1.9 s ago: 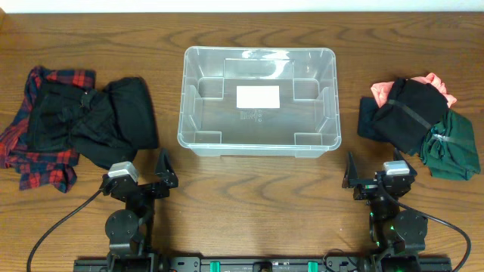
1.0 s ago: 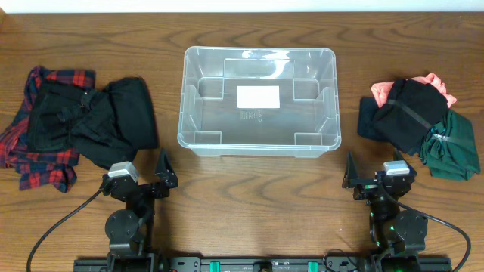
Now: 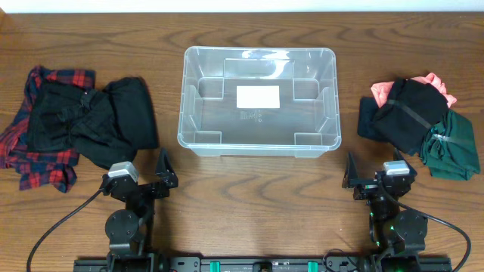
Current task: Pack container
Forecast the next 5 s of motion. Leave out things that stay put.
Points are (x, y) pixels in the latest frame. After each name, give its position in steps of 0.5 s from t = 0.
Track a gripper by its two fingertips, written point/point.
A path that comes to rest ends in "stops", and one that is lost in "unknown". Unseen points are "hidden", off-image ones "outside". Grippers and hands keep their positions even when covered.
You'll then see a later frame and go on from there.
black folded pants: (95, 121) (95, 121) (95, 121) (95, 121) (95, 121) (95, 121) (95, 121) (95, 121) (95, 119) (96, 91) (136, 79)
robot's left gripper: (126, 155)/(163, 149) (126, 155)/(163, 149) (126, 156)/(163, 149) (95, 143)/(132, 123) (103, 116)/(138, 98) (124, 103)/(158, 93) (119, 110)/(153, 102) (122, 115)/(152, 108) (134, 111)/(135, 111) (97, 65)/(97, 65) (104, 33)/(105, 32)

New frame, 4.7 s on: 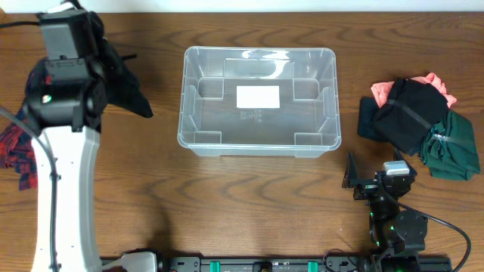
black folded pants: (97, 79) (162, 79) (217, 82) (227, 97) (219, 96) (232, 98) (268, 110) stops
robot's left gripper: (86, 48)/(88, 48) (143, 23)/(145, 23) (223, 62)/(224, 62) (228, 77)/(229, 77) (218, 76)/(219, 77) (223, 68)/(232, 69) (237, 55)/(273, 62) (163, 50)/(201, 46) (81, 79)/(118, 68) (82, 77)/(111, 65) (80, 83)/(106, 71)

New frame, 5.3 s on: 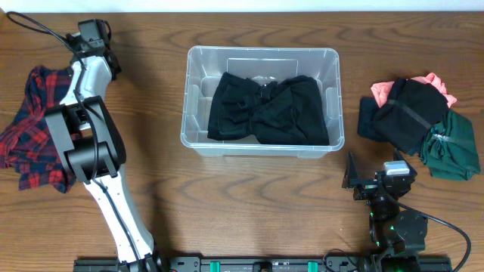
red plaid shirt: (48, 128) (48, 128) (52, 125) (73, 106) (129, 71) (192, 58) (231, 63) (223, 73) (235, 85) (251, 97) (260, 103)
robot's left gripper: (73, 78)/(99, 66) (64, 86)/(89, 74) (78, 86)/(79, 85) (83, 44)/(84, 44) (129, 2)/(130, 2) outside (214, 2)/(215, 2) (218, 20)/(219, 21) (221, 24)/(222, 24) (268, 51)/(281, 56) (269, 52)/(302, 67)

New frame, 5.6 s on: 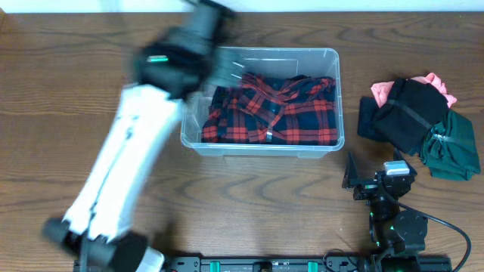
black taped garment bundle: (409, 114) (409, 114) (409, 114) (409, 114) (409, 114) (409, 114) (409, 114) (408, 114) (406, 112) (405, 110) (393, 32)
robot's left gripper: (176, 50)/(221, 58) (28, 71)/(76, 53) (12, 80)/(59, 59) stops
robot's right gripper: (349, 153)/(391, 150) (349, 153)/(391, 150) (349, 152)/(391, 150) (351, 144)/(395, 138) (370, 101)/(414, 103) (425, 107)/(458, 129) (415, 121)/(435, 140) (405, 125)/(424, 141) (394, 122)/(409, 130) (404, 120)/(405, 120) (380, 48)/(382, 48)

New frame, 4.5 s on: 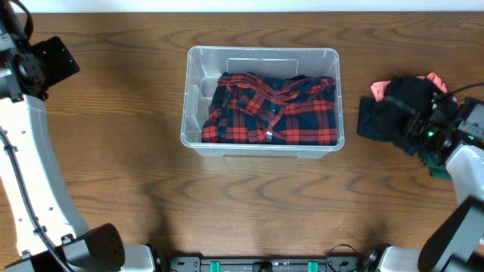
black taped garment bundle: (405, 110) (393, 32) (247, 50) (222, 47) (218, 72) (217, 83) stops
robot's right gripper: (404, 120)/(405, 120) (380, 48)/(382, 48) (254, 65)/(255, 64) (228, 65)/(229, 65) (213, 87)/(232, 91) (209, 72)/(224, 71) (203, 84)/(205, 84) (198, 106)/(198, 106) (195, 86)/(195, 86) (202, 92)/(202, 92) (207, 93)/(208, 92)

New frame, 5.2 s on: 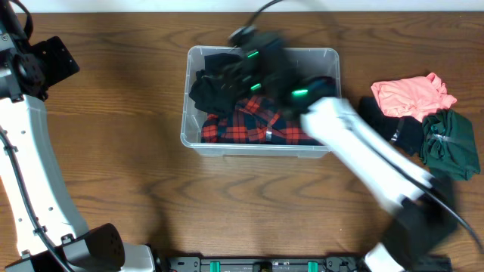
green taped garment bundle: (450, 145) (450, 145) (450, 145) (450, 145) (450, 145) (450, 145) (451, 142) (453, 139) (422, 93) (325, 61) (284, 73)
robot's right gripper: (222, 69)/(249, 62) (408, 65)/(445, 88) (477, 126)/outside (479, 148)/outside (468, 154)/(473, 185) (463, 159)/(468, 183) (459, 155)/(459, 155) (467, 140)/(467, 140) (441, 86)/(441, 87) (329, 67)/(330, 67) (299, 69)/(299, 69)

